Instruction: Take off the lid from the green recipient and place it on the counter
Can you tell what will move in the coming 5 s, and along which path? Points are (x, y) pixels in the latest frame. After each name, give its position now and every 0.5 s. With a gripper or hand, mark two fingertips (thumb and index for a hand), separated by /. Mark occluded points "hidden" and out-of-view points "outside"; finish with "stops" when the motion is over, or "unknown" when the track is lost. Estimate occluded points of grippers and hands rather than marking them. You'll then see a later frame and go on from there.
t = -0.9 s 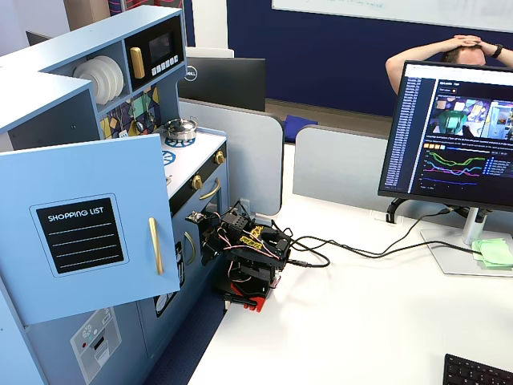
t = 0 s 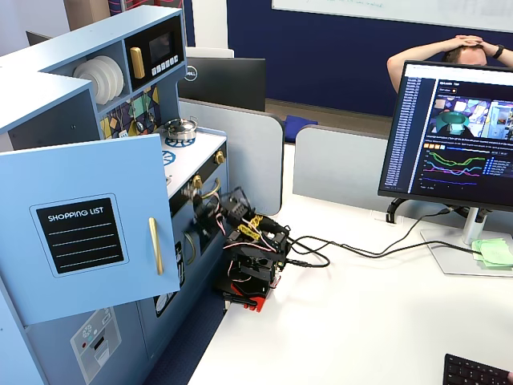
green lid: hidden hidden hidden hidden hidden hidden hidden (169, 152) (170, 160) stops
robot gripper: (201, 249)/(204, 248) (155, 187)/(157, 184) (146, 173)/(148, 168) (142, 169)/(144, 164) (143, 166)/(145, 162) (148, 154)/(150, 151) (165, 155)/(168, 151) (175, 157)/(179, 154) (175, 165)/(179, 161) (172, 163)/(183, 160) (179, 170)/(189, 166)
operator's hand: outside outside outside outside outside outside outside (511, 323)/(506, 298) (505, 341)/(497, 307) outside outside

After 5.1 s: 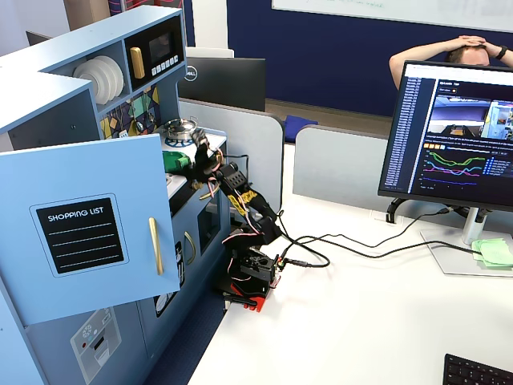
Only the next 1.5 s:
robot gripper: (181, 172)/(191, 168) (188, 236)/(194, 234) (196, 257)/(199, 255) (203, 265)/(205, 264)

